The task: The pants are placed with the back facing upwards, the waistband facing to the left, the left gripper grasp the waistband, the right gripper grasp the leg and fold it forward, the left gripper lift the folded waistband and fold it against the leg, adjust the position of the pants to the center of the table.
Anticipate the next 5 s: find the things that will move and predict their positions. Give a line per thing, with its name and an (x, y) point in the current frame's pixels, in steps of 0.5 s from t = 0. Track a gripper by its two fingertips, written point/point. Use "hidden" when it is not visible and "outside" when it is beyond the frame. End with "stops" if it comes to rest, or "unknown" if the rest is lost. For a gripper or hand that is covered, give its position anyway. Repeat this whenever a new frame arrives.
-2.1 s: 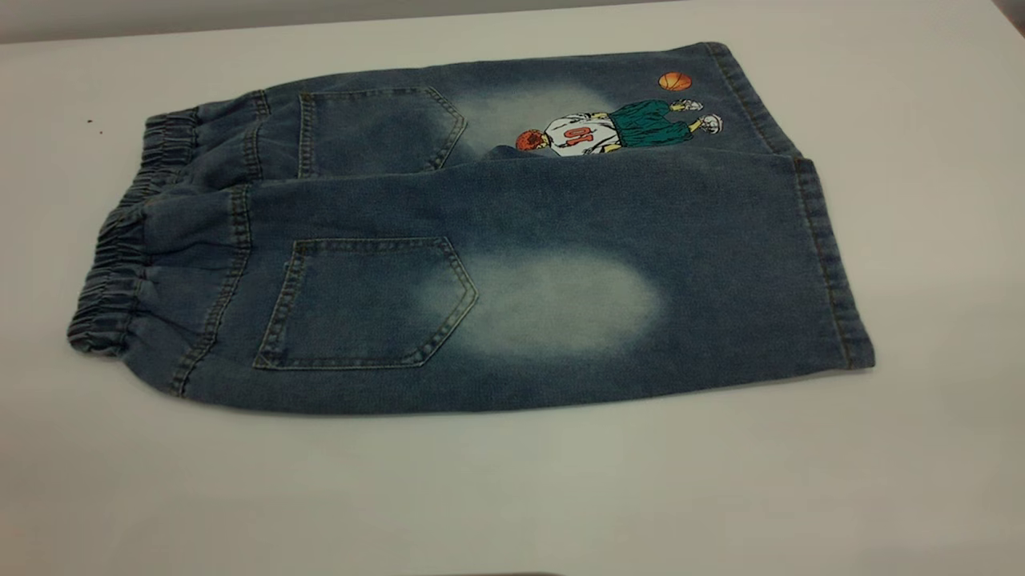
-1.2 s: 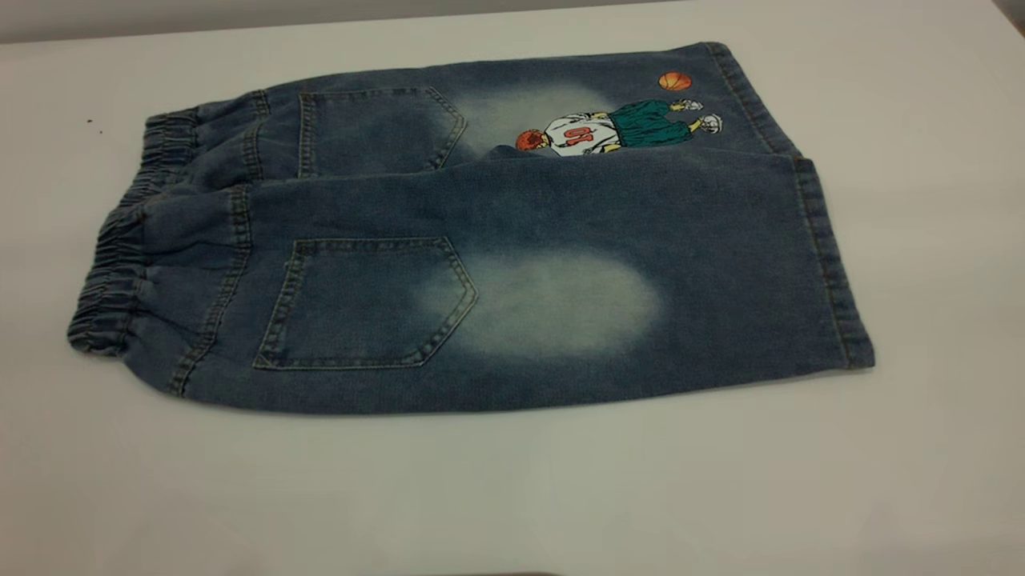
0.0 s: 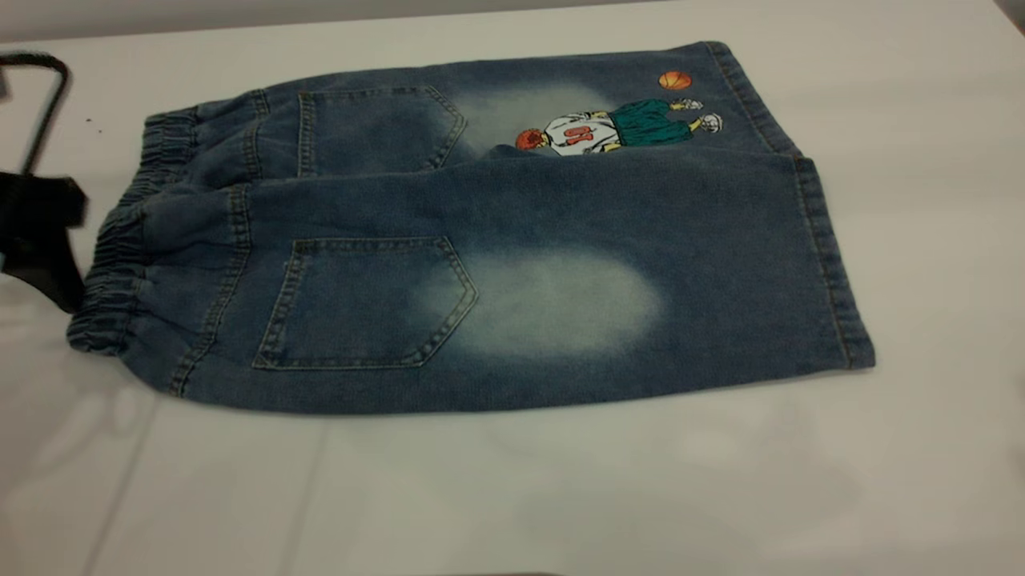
blue denim shorts: (481, 237) (481, 237) (482, 234) (477, 231) (477, 230) (477, 230) (473, 226) (469, 154) (472, 126) (461, 120) (456, 111)
left gripper: (75, 314)/(85, 299) (119, 325)/(134, 319) (119, 308)/(137, 304) (91, 228)/(110, 223) (96, 224)/(115, 218) (96, 224)/(115, 218) (90, 218)/(109, 213) (84, 129)/(103, 122) (132, 58)/(151, 48) (168, 55)/(188, 36) (195, 60)/(215, 36)
right gripper: outside outside (878, 246)/(862, 227) (799, 359)/(789, 338) (780, 415)/(791, 387) (755, 421)/(751, 400) (768, 369)/(754, 351) (812, 107)/(799, 93) (815, 18)/(802, 8) outside (734, 10)/(738, 2)

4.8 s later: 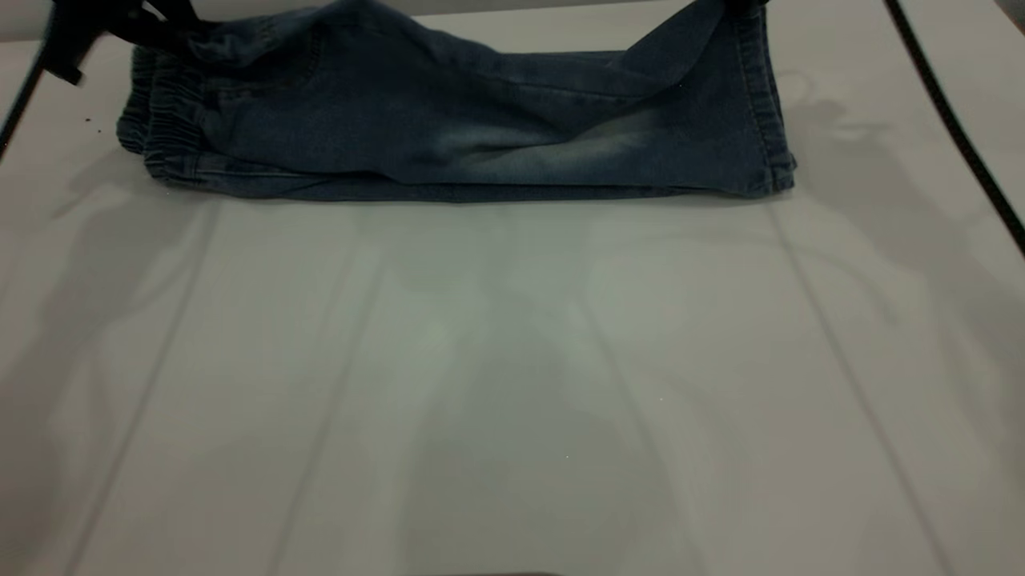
blue denim shorts: (456, 112) (456, 110) (456, 109) (456, 109) (456, 109) (460, 109) (416, 111) (386, 120) (399, 127) (450, 143) (500, 159)
left gripper: (192, 58)/(213, 35) (199, 65)/(219, 36) (173, 30)/(184, 14) (128, 56)/(173, 42) (146, 128)/(210, 117) (170, 119)/(200, 113) (125, 56)/(144, 51) outside outside outside (533, 32)/(613, 26)
right gripper: (751, 8)/(738, 3) (709, 13)/(737, 1) outside (548, 26)/(634, 5) (530, 37)/(620, 11) (516, 12)/(605, 3) (496, 98)/(552, 85) (437, 209)/(472, 190) outside outside outside

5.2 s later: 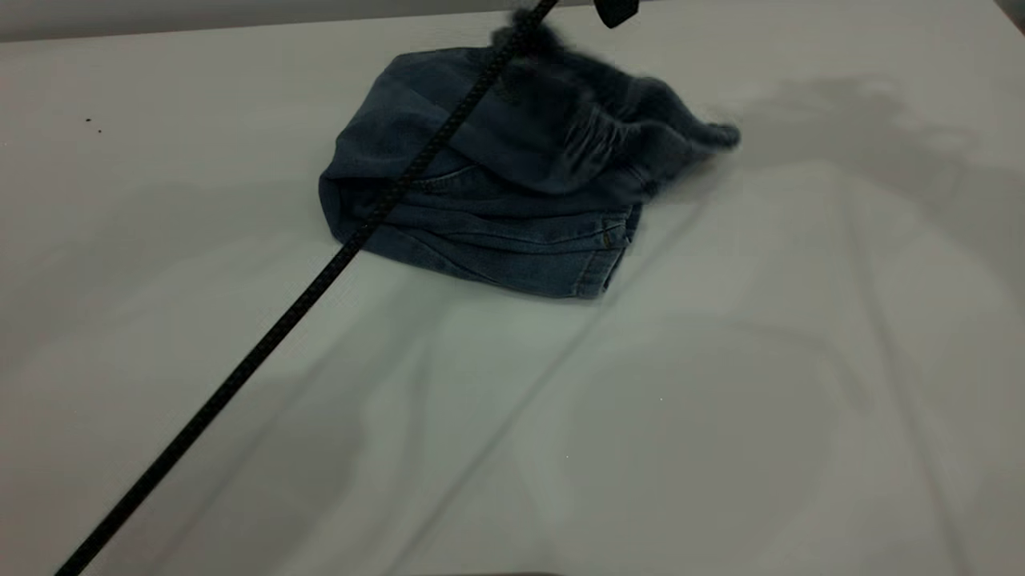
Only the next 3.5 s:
blue denim shorts: (512, 163) (517, 167) (545, 177) (559, 183) stops
left gripper: (533, 32)/(613, 26) (512, 20)/(589, 5) (512, 126)/(576, 135) (501, 63)/(565, 76) outside outside outside outside

